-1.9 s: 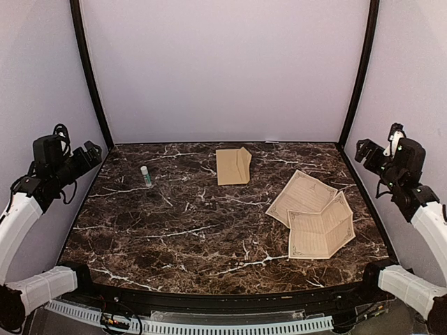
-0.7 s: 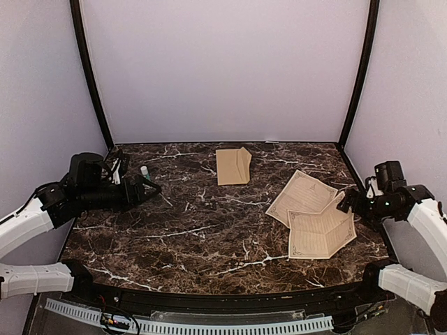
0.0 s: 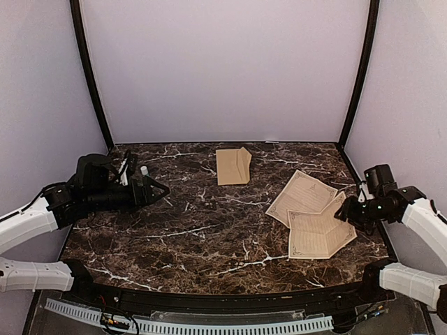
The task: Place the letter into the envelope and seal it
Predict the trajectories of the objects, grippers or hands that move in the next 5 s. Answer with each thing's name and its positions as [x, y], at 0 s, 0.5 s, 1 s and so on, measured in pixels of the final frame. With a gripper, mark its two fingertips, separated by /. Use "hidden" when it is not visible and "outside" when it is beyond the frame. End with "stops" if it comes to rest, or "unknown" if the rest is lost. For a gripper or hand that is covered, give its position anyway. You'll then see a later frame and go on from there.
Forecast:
cream letter sheet: [321, 230] [302, 218] [284, 207] [263, 205] [244, 212] [238, 211] [225, 211] [216, 216] [218, 226] [220, 237] [216, 235]
robot's left gripper: [153, 199]/[169, 191] [147, 195]/[163, 184] [161, 190]/[173, 184] [192, 186]/[205, 189] [202, 198]/[217, 204] [208, 203]/[214, 205] [210, 202]/[210, 202] [203, 192]/[203, 192] [207, 199]/[207, 199] [212, 206]/[212, 206] [211, 206]/[211, 206]
robot's right gripper: [336, 215]/[347, 221] [340, 217]/[340, 217] [323, 189]/[323, 189] [288, 182]/[288, 182] [271, 184]/[271, 184] [270, 184]/[270, 184] [268, 184]/[273, 183] [278, 160]/[287, 159] [261, 183]/[266, 179] [241, 213]/[241, 208] [241, 218]/[239, 213]

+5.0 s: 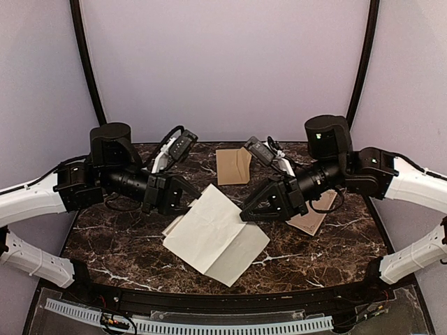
cream letter sheet: [216, 235] [214, 234] [228, 217] [238, 187] [230, 170] [223, 164] [220, 167] [228, 180] [234, 180] [237, 180] [235, 190]
robot's left gripper: [211, 206]/[211, 206] [211, 207]/[211, 207] [214, 199]/[211, 203] [165, 157]/[168, 157] [201, 175]/[205, 175] [205, 169]/[204, 169] [204, 170]/[204, 170] [211, 179]/[211, 179] [217, 187]/[216, 188] stops
robot's right gripper: [241, 218]/[239, 213] [241, 225]/[238, 222] [238, 223]/[238, 223] [253, 178]/[253, 178] [245, 155]/[245, 155] [241, 157]/[241, 157] [241, 159]/[241, 158] [247, 161]/[249, 160] [246, 162]/[246, 162] [253, 159]/[253, 159] [262, 159]/[267, 163]

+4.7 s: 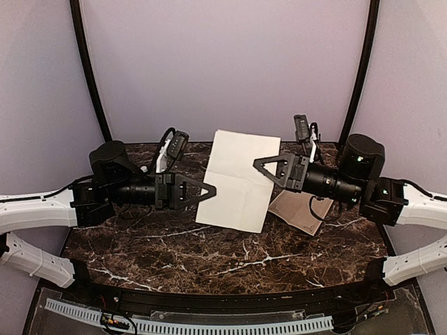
cream letter sheet: [238, 181] [233, 195] [229, 209] [229, 227] [228, 234] [230, 234] [231, 236] [231, 239] [230, 242] stops
robot's left gripper: [215, 191]/[215, 191] [210, 187]/[210, 187] [215, 200]/[216, 200] [217, 216]/[217, 216] [217, 220]/[217, 220] [217, 219]/[217, 219] [218, 216]/[218, 217] [196, 187]/[201, 193] [215, 207]/[214, 215] [216, 210]/[216, 211] [217, 213]/[217, 213]
robot's right gripper: [255, 162]/[255, 162] [283, 151]/[288, 156] [277, 170]/[288, 168] [238, 221]/[246, 210] [234, 233]/[239, 221] [237, 226]/[239, 222] [238, 221]/[238, 221] [241, 221]/[241, 221] [236, 227]/[236, 227] [232, 229]/[232, 229] [232, 229]/[232, 229]

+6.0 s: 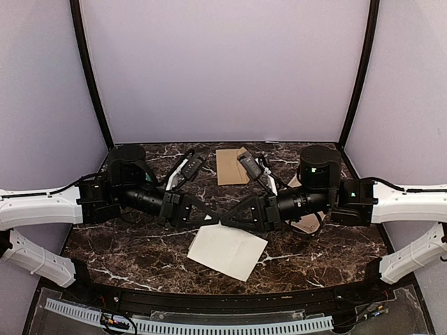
cream letter sheet: [227, 251] [227, 251] [227, 250] [225, 246] [225, 246] [225, 244] [226, 223] [236, 172] [247, 146] [245, 152] [245, 154]
robot's left gripper: [218, 219]/[218, 219] [217, 220]/[217, 221] [217, 220]/[217, 220] [216, 218]/[215, 218] [215, 217]/[215, 217] [214, 216]/[214, 216] [215, 206]/[213, 214] [205, 179]/[208, 180] [231, 178]/[229, 178] [230, 161]/[229, 159] [238, 162]/[238, 162]
robot's right gripper: [221, 222]/[222, 219] [222, 227]/[223, 224] [225, 229]/[226, 227] [234, 233]/[235, 231] [238, 233]/[238, 231] [246, 231]/[246, 231] [247, 217]/[247, 217] [264, 163]/[264, 163] [275, 147]/[275, 147] [272, 153]/[272, 153] [272, 154]/[272, 154]

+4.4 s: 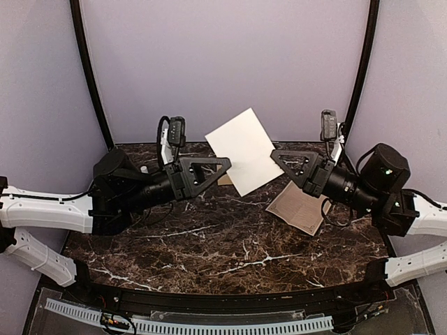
cream letter sheet: [245, 152] [245, 153] [242, 155] [199, 152] [173, 155] [164, 147] [162, 146] [160, 145] [158, 146] [155, 148] [152, 152]
brown envelope: [233, 166] [233, 166] [233, 166] [233, 166] [233, 166] [233, 166] [233, 166] [233, 166] [235, 170] [238, 176] [239, 189]
robot's left gripper: [231, 163]/[229, 162] [237, 161]/[237, 161] [235, 160]/[235, 160] [184, 149]/[184, 149] [165, 157]/[165, 157] [155, 149]/[156, 149] [154, 149]/[154, 149] [153, 149]/[153, 149] [150, 148]/[150, 148] [148, 149]/[148, 149] [147, 155]/[147, 155]
robot's right gripper: [273, 152]/[273, 152] [272, 154]/[272, 154] [276, 157]/[281, 158] [268, 155]/[292, 161] [249, 175]/[272, 178] [241, 176]/[257, 177] [245, 177]/[255, 178] [247, 176]/[253, 176] [247, 176]/[247, 176] [254, 164]/[254, 164] [255, 197]/[255, 197]

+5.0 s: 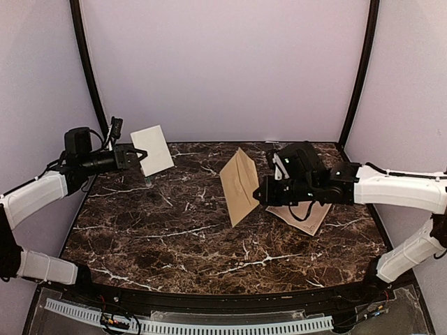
cream letter sheet: [152, 151] [149, 167] [148, 180] [154, 185] [190, 208] [220, 229] [233, 240] [243, 247] [246, 225] [246, 174] [248, 155]
brown envelope: [240, 187] [228, 221] [219, 226] [216, 233] stops
robot's left gripper: [146, 154]/[147, 154] [141, 171]/[141, 171] [140, 184]/[140, 184] [144, 187]/[144, 187] [184, 212]/[184, 212] [216, 233]/[216, 233] [230, 248]/[230, 249] [231, 251]/[231, 251] [226, 226]/[229, 237] [216, 193]/[221, 198] [230, 186]/[230, 185]
robot's right gripper: [255, 194]/[255, 194] [237, 230]/[237, 230] [228, 233]/[233, 235] [239, 217]/[262, 224] [254, 193]/[275, 189] [248, 213]/[258, 200] [248, 221]/[251, 214] [248, 226]/[249, 223] [252, 207]/[252, 207] [268, 154]/[268, 154] [274, 143]/[274, 143]

